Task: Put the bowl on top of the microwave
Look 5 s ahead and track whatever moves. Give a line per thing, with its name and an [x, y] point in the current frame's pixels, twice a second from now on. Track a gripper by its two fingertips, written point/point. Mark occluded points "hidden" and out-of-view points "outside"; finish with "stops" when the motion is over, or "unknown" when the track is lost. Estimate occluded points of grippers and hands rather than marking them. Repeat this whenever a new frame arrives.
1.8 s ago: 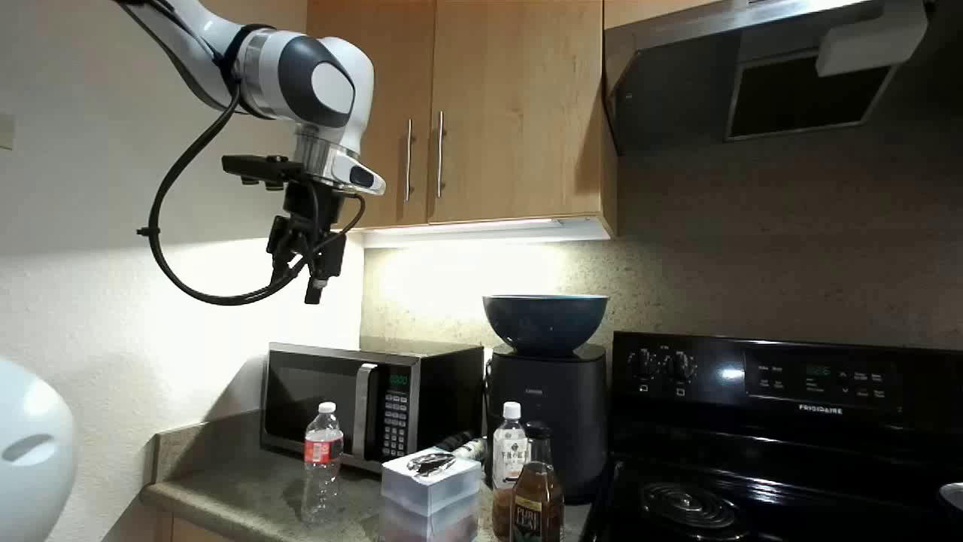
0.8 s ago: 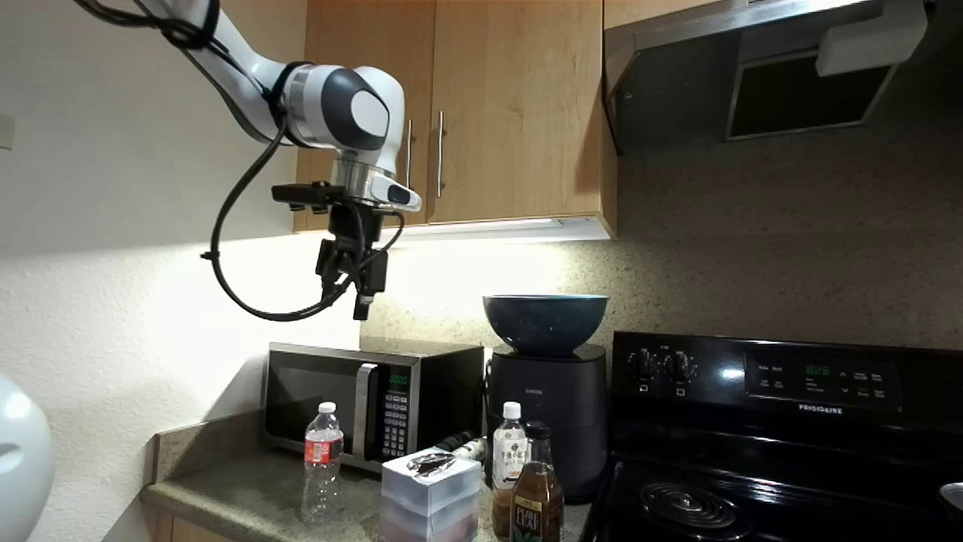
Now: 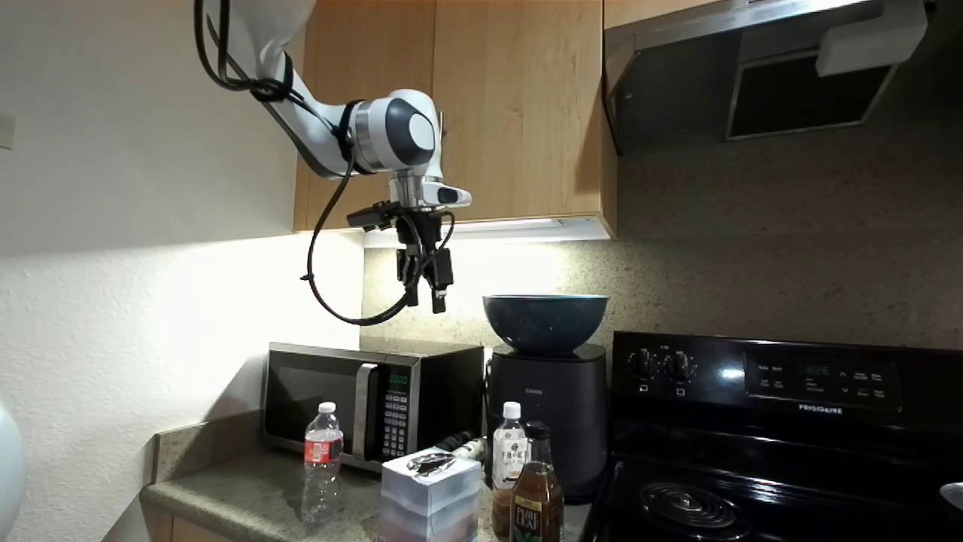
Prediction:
gripper: [439, 312]/[415, 307] [460, 319]/[446, 309] [511, 319]/[502, 303] [512, 313]/[504, 297] [509, 307]/[503, 290] [526, 326]/[521, 308] [522, 330]/[519, 313] [508, 291]/[505, 275] [512, 313]/[508, 296] [531, 313]/[526, 295] [535, 316]/[531, 298]

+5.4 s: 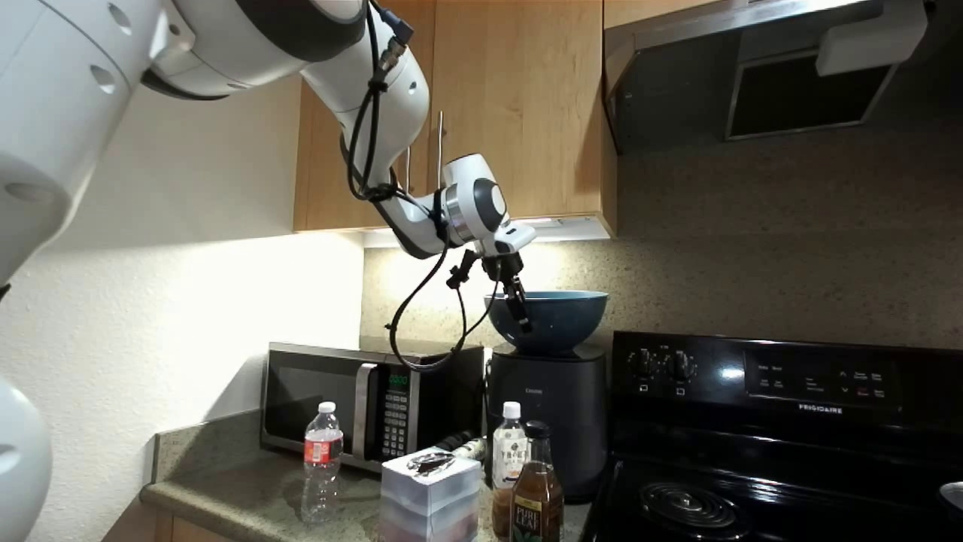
dark blue bowl: [546, 319] [522, 317] [451, 312] [398, 310] [380, 319] stops
gripper: [529, 331]/[528, 320] [519, 319]/[519, 317] [464, 313]/[463, 311] [418, 314]/[417, 312] [414, 321]/[412, 319] [400, 321]/[399, 320] [402, 320]/[400, 319] [406, 320]/[404, 319] [416, 322]/[409, 317] [435, 311]/[420, 300] [443, 300]/[426, 289]

